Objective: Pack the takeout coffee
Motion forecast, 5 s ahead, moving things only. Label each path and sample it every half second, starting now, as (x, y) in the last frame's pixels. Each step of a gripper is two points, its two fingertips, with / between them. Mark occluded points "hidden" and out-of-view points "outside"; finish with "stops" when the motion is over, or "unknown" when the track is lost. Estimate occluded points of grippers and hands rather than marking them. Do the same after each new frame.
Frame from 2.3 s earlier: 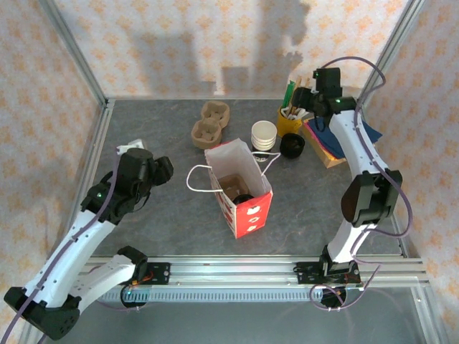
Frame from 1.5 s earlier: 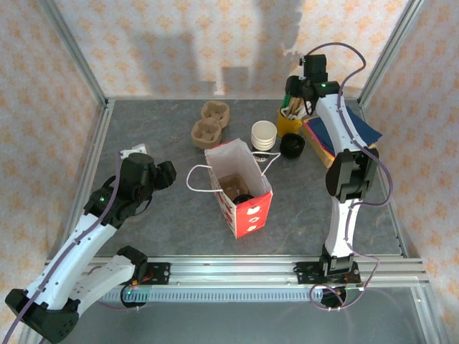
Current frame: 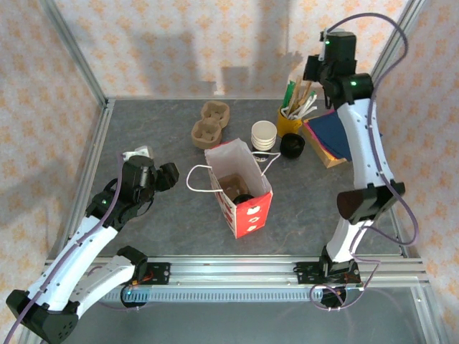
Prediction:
wooden stir stick: (304, 95) (304, 78) (286, 109) (261, 136) (234, 158) (238, 183) (242, 191) stops
robot's left gripper: (156, 173)/(172, 168) (158, 175)/(174, 170) (160, 179)/(176, 173) (160, 180)/(177, 175) (161, 180)/(178, 176) (161, 181)/(178, 176) (161, 181)/(178, 176) (153, 170)/(173, 165) (146, 164)/(167, 159) (148, 167)/(169, 162) (149, 168)/(170, 163)
robot's right gripper: (316, 63)/(316, 63) (330, 53)/(330, 53) (303, 88)/(303, 88) (282, 122)/(282, 122) (239, 141)/(239, 141) (228, 134)/(239, 130) (244, 104)/(260, 102) (339, 97)/(359, 107) (344, 116)/(361, 127) (338, 120)/(356, 130) (331, 130)/(348, 139)

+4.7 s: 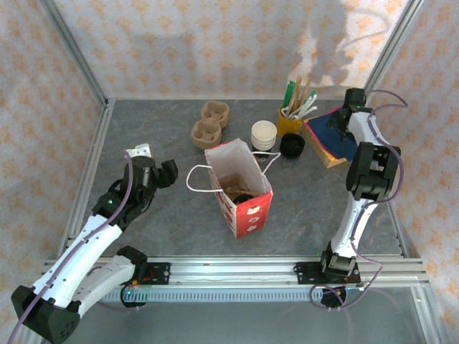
dark blue napkin: (344, 133) (344, 133) (342, 133) (341, 132) (343, 122) (338, 84) (287, 84) (235, 125) (227, 152) (231, 166) (235, 171)
robot's right gripper: (334, 126)/(352, 135) (331, 131)/(347, 139) (335, 134)/(342, 138) (337, 131)/(341, 133) (342, 125)/(342, 125) (350, 85)/(350, 85) (277, 82)/(277, 82) (228, 132)/(228, 132) (227, 159)/(227, 159) (231, 175)/(231, 175) (237, 179)/(237, 179)

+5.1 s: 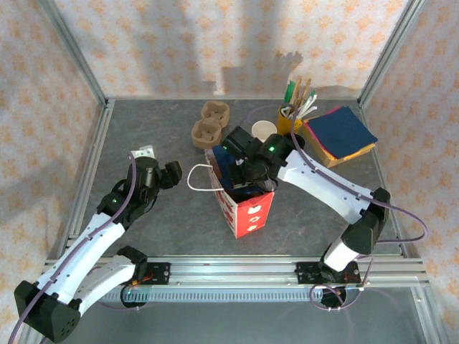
dark blue napkin: (235, 172) (235, 174) (234, 182) stops
robot's left gripper: (155, 170)/(175, 165) (156, 170)/(176, 166) (157, 171)/(177, 166) (156, 170)/(176, 166) (146, 156)/(167, 149) (141, 155)/(162, 148) stops
robot's right gripper: (238, 180)/(238, 180) (238, 183)/(239, 182) (229, 177)/(239, 174) (222, 146)/(236, 144) (304, 74)/(329, 82) (340, 85)/(362, 100) (340, 116)/(357, 128) (336, 120)/(352, 131) (332, 129)/(348, 139) (332, 132)/(347, 141) (337, 136)/(344, 140)

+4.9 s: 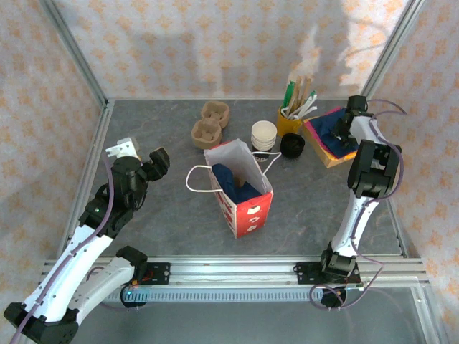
dark blue napkin: (340, 133) (340, 129) (341, 120) (345, 95) (335, 84) (294, 116) (254, 147) (226, 171) (230, 171) (234, 173) (234, 175)
robot's left gripper: (139, 157)/(160, 150) (138, 158)/(159, 150) (136, 159)/(157, 150) (137, 159)/(158, 151) (140, 158)/(161, 150) (148, 158)/(168, 151) (149, 158)/(169, 150) (151, 157)/(171, 150) stops
robot's right gripper: (337, 136)/(344, 140) (339, 129)/(343, 131) (343, 123)/(343, 123) (352, 97)/(352, 97) (350, 76)/(350, 76) (266, 93)/(266, 93) (227, 153)/(227, 153) (234, 169)/(234, 169) (240, 177)/(240, 177) (238, 181)/(239, 181) (231, 175)/(239, 172)

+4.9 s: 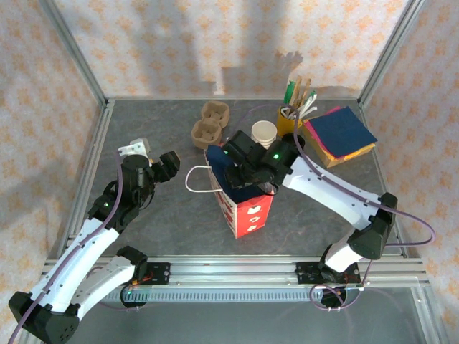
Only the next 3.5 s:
robot's left gripper: (152, 160)/(172, 154) (152, 160)/(172, 154) (151, 161)/(172, 154) (151, 161)/(172, 154) (135, 151)/(162, 142) (109, 162)/(136, 147) (113, 183)/(137, 170) (117, 173)/(141, 162)
robot's right gripper: (232, 178)/(239, 175) (224, 161)/(230, 160) (222, 166)/(226, 165) (220, 160)/(225, 158) (273, 104)/(290, 106) (333, 132)/(357, 145) (324, 160)/(347, 171) (315, 156)/(339, 164)

